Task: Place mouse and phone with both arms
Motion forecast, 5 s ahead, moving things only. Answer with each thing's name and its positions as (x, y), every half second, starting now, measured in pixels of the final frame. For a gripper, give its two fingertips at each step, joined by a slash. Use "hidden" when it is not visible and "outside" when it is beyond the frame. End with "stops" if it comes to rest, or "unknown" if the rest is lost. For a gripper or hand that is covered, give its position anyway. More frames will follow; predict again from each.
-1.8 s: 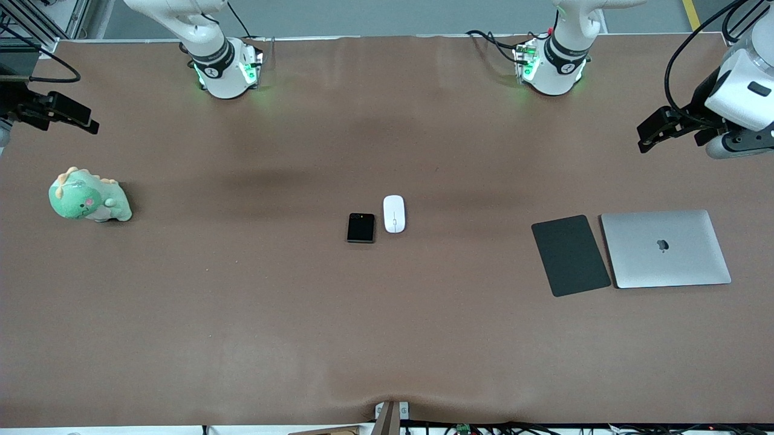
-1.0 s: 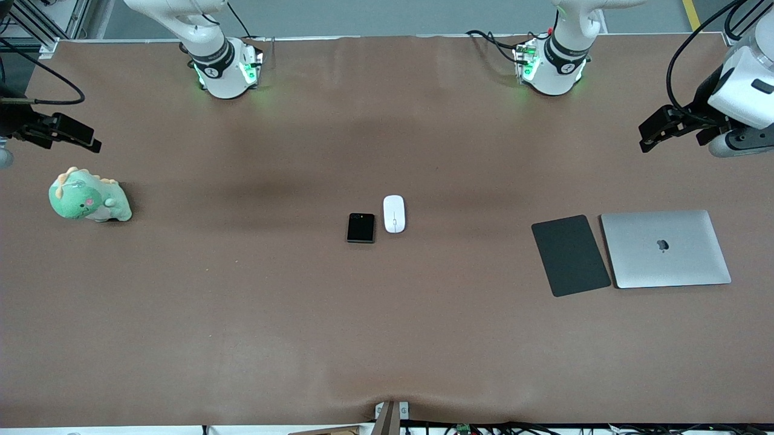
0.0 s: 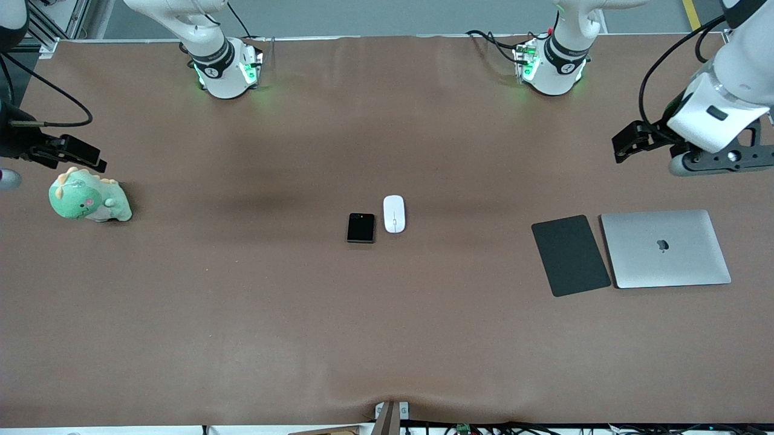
robot's left gripper: (617, 159)/(668, 155) (584, 162)/(634, 162) (547, 166)/(594, 166) (484, 178)/(527, 175) (436, 192)/(475, 189) (404, 206)/(440, 202) (387, 214)/(419, 210) (382, 212)/(409, 209) (383, 214)/(410, 211) (385, 215)/(409, 212) (392, 221)/(412, 219)
robot's right gripper: (61, 165)/(104, 168) (69, 169)/(113, 172) (69, 172)/(112, 175) (94, 200)/(134, 203) (115, 228)/(153, 230) (133, 232)/(173, 232) (124, 229)/(164, 230) (142, 222)/(180, 223) (149, 220)/(186, 224) (176, 222)/(213, 225) (225, 216)/(263, 220)

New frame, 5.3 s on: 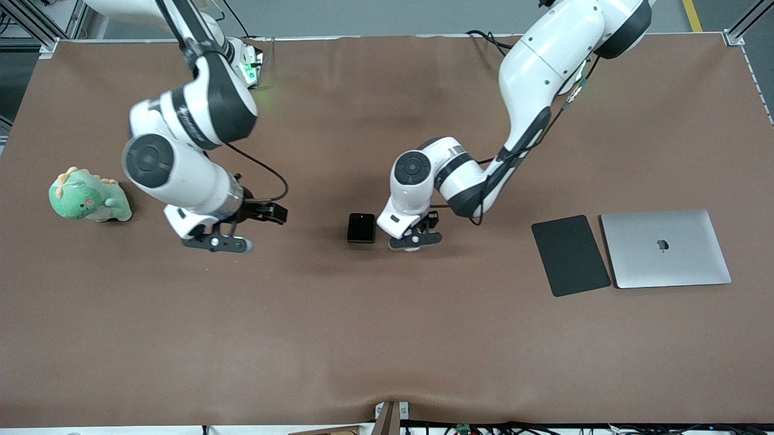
white computer mouse: (409, 234) (465, 245) (521, 256) (568, 264) (573, 260) stops
small black phone: (362, 227) (362, 227) (362, 227) (362, 227) hidden hidden hidden hidden (293, 238) (258, 234) (191, 226)
robot's left gripper: (399, 233)/(419, 231) (445, 263)/(467, 259) (514, 271)/(536, 269) (559, 270)/(581, 268) (563, 262)/(584, 260) (565, 262)/(585, 259) (561, 266)/(593, 263) (592, 278)/(630, 273) (626, 244)/(670, 234) (640, 199)/(690, 189) (648, 166)/(698, 157)
robot's right gripper: (243, 216)/(280, 220) (291, 222)/(327, 222) (326, 233)/(359, 235) (332, 239)/(365, 239) (343, 236)/(374, 235) (342, 236)/(373, 236) (345, 236)/(375, 238) (348, 235)/(373, 238) (319, 243)/(346, 249) (228, 250)/(256, 257) (169, 231)/(197, 238)

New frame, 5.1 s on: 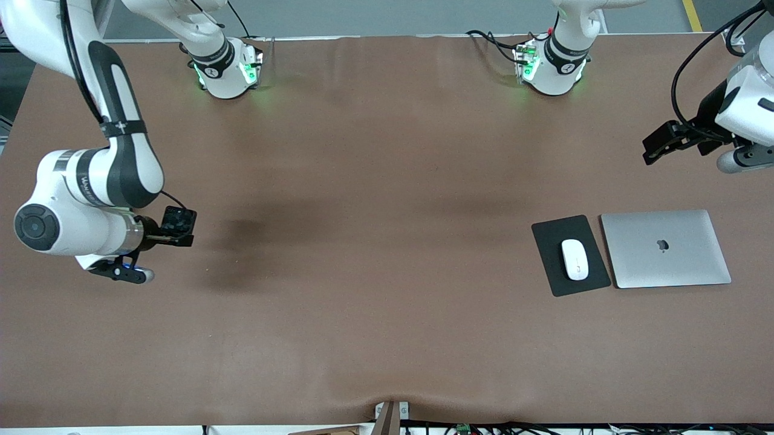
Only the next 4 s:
small black phone: (178, 225) (165, 227) (154, 227) (162, 228) stops
robot's left gripper: (648, 160)/(698, 151) (650, 155)/(700, 146) (653, 148)/(703, 140) (652, 142)/(703, 136) (653, 141)/(705, 137) (653, 141)/(705, 137) (654, 139)/(707, 135) (655, 139)/(708, 135) (661, 138)/(715, 134)
robot's right gripper: (162, 233)/(189, 239) (135, 241)/(160, 243) (141, 236)/(164, 238) (145, 235)/(173, 237) (151, 247)/(181, 248) (146, 243)/(179, 245) (106, 209)/(144, 210) (79, 176)/(123, 174) (61, 166)/(106, 163)

